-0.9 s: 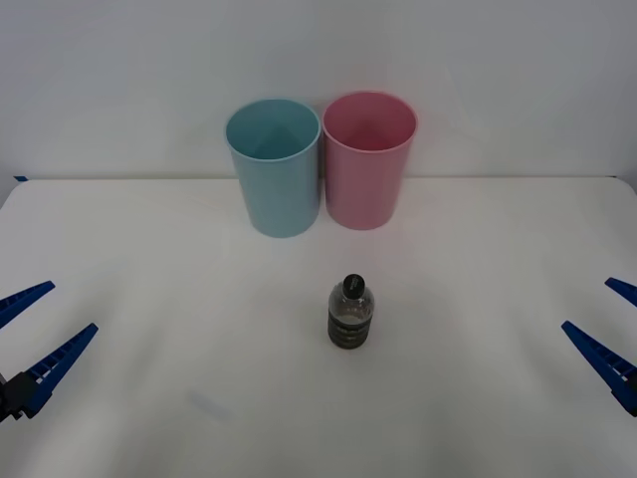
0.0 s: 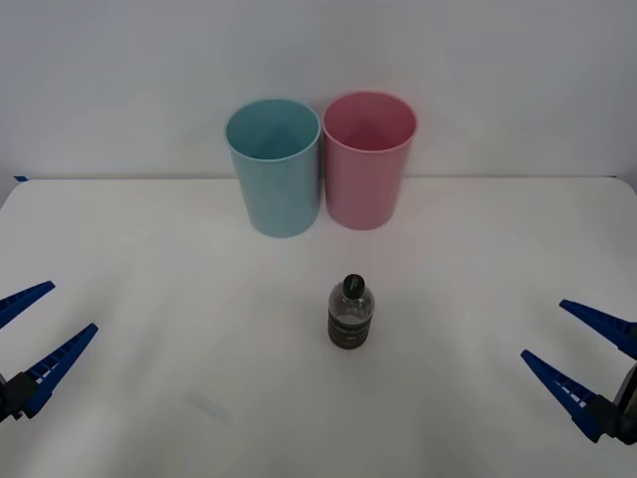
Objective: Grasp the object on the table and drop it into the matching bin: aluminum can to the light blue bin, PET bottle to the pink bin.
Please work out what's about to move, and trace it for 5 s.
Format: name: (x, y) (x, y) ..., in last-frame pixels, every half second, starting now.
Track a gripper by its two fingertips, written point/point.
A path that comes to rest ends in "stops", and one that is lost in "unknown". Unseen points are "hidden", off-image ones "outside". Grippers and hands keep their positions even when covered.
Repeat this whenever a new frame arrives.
PET bottle with black cap: (350, 314) (350, 314) (350, 314) (350, 314) (350, 314) (350, 314) (350, 314) (352, 307) (363, 292) (380, 261) (399, 193)
robot's right gripper: (533, 352)/(567, 307) (490, 367)/(524, 315) (437, 358)/(472, 308) (399, 350)/(433, 302) (365, 343)/(401, 296) (332, 334)/(368, 290) (324, 329)/(357, 289) (337, 309)/(344, 300) (347, 295)/(355, 287) (361, 265)/(368, 256) (385, 214)/(394, 207)

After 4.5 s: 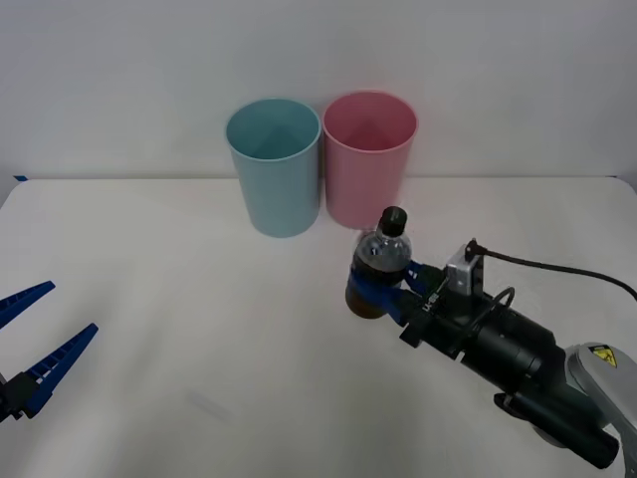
PET bottle with black cap: (378, 266) (397, 198) (416, 130) (421, 79) (397, 63) (382, 60) (373, 59) (371, 106) hidden hidden hidden
robot's right gripper: (359, 268)/(367, 260) (384, 218)/(393, 211) (402, 138)/(411, 132) (403, 76)/(412, 70) (376, 67)/(385, 62) (355, 66)/(364, 61) (358, 63)/(368, 58) (342, 70)/(387, 48) (355, 86)/(401, 59) (395, 144)/(441, 108) (443, 210)/(481, 166)

